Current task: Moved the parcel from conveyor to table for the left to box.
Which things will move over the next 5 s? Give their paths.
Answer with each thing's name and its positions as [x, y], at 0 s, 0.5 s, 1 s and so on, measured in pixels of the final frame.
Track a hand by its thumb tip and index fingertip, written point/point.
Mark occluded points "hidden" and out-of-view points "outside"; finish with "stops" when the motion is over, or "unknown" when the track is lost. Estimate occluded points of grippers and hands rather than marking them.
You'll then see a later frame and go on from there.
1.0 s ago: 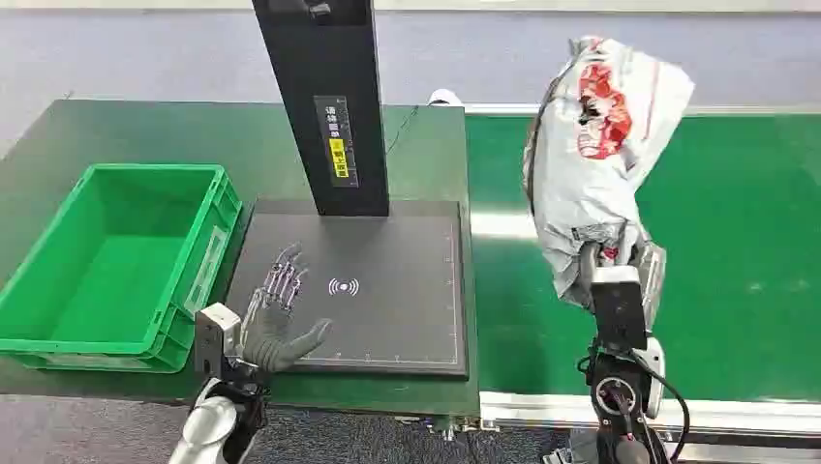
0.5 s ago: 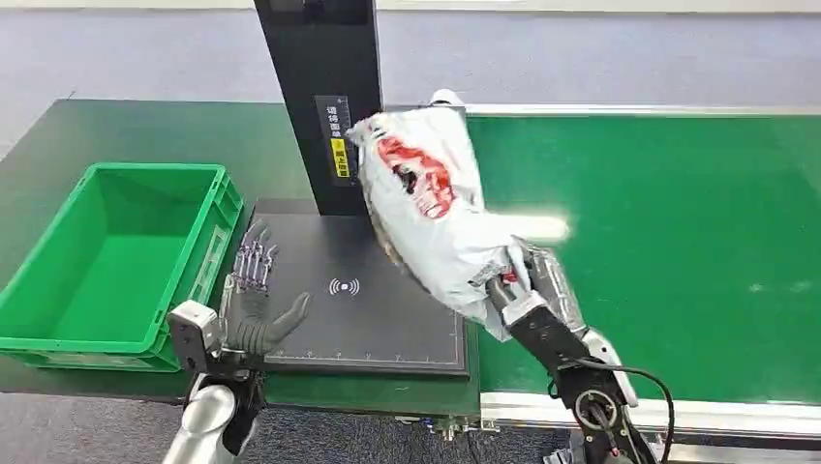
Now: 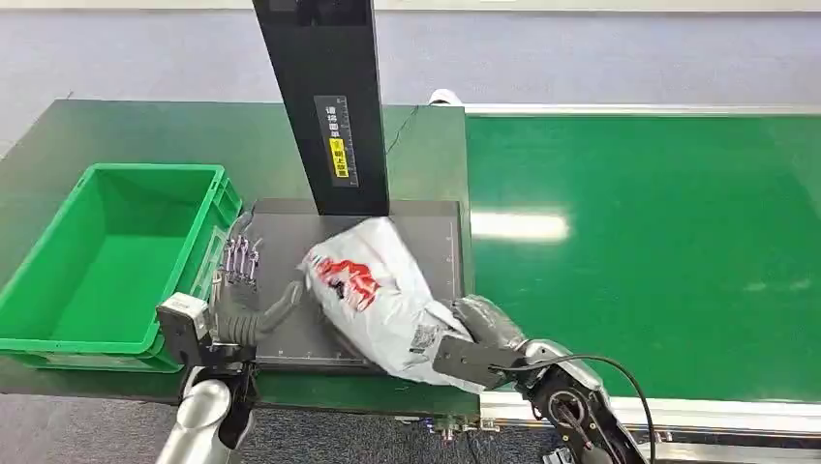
white plastic parcel with red print: [384, 305] [364, 333] [349, 333] [349, 336] [351, 336] [332, 320] [313, 303] [217, 277] [119, 259] [94, 278] [94, 290]
left robot hand: [298, 282]/[250, 211] [294, 274]/[251, 208] [358, 324]/[335, 236] [368, 368]/[402, 301] [391, 391]/[408, 308] [374, 359]/[384, 299] [356, 327]/[360, 290] [272, 266]/[264, 240] [182, 213]/[162, 197] [151, 217]/[116, 207] [176, 215]/[106, 172]
right robot hand: [430, 342]/[441, 306] [403, 353]/[410, 322] [391, 358]/[382, 267] [414, 336]/[427, 249] [426, 329]/[448, 242] [443, 322]/[475, 234] [461, 315]/[503, 226] [466, 320]/[509, 227] [466, 325]/[509, 230] [463, 321]/[506, 227] [462, 320]/[503, 226]

